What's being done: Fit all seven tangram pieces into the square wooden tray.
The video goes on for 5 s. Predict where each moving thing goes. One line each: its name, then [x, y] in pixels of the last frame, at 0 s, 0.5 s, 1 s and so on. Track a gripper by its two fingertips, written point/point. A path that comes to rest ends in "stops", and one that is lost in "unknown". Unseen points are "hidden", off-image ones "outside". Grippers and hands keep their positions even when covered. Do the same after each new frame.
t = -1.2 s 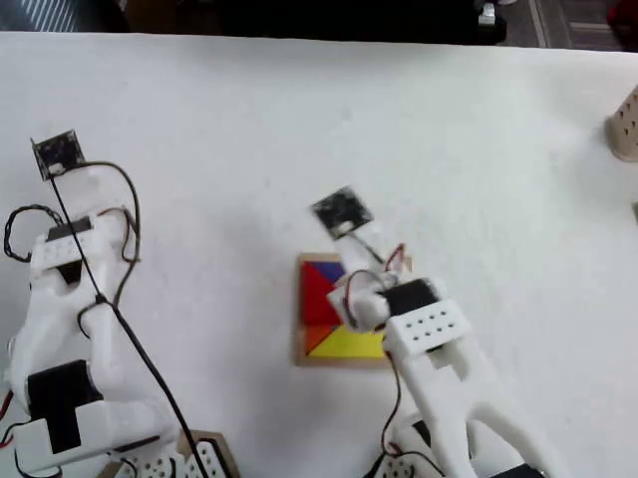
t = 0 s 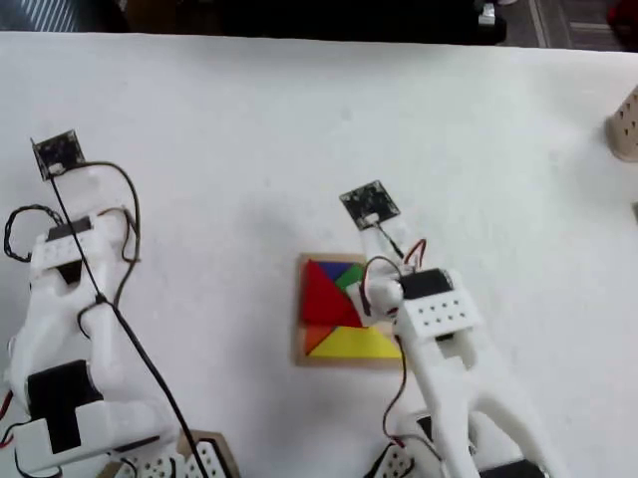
red triangle tangram piece: [326, 303] [337, 301] [357, 300] [384, 306] [387, 308] stops
left gripper: [104, 237]/[116, 233] [104, 237]/[116, 233] [104, 237]/[116, 233] [104, 237]/[116, 233] [104, 237]/[116, 233] [104, 237]/[116, 233] [104, 237]/[116, 233] [128, 265]/[142, 263] [138, 293]/[152, 292] [144, 312]/[158, 312] [152, 320]/[166, 321]
right gripper: [360, 311]/[375, 302] [357, 311]/[371, 302] [365, 312]/[380, 304] [390, 310]/[406, 305] [378, 305]/[394, 298] [370, 313]/[386, 305] [408, 320]/[423, 316] [429, 325]/[444, 322] [432, 331]/[447, 328] stops

